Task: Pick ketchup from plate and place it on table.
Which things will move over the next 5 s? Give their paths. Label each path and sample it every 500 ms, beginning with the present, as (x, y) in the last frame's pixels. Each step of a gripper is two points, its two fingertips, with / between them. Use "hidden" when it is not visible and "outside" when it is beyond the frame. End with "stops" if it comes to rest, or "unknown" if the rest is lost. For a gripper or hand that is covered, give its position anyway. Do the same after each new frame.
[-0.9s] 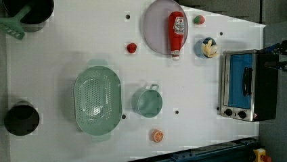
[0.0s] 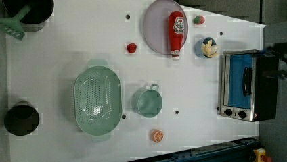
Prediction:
red ketchup bottle: (176, 33) (176, 33) (176, 33) (176, 33) (176, 33) (177, 33) (185, 32) (213, 32) (242, 32) (236, 58) (218, 83)
robot gripper: (261, 53)/(262, 73) (213, 57)/(224, 68) (187, 52)/(202, 58) (179, 39)/(193, 45) (170, 33)/(185, 38) (166, 34)/(181, 38) (174, 33)/(189, 37) (201, 32)/(218, 37) (227, 31)/(247, 37) (223, 57)/(242, 63) (206, 81)/(224, 86)

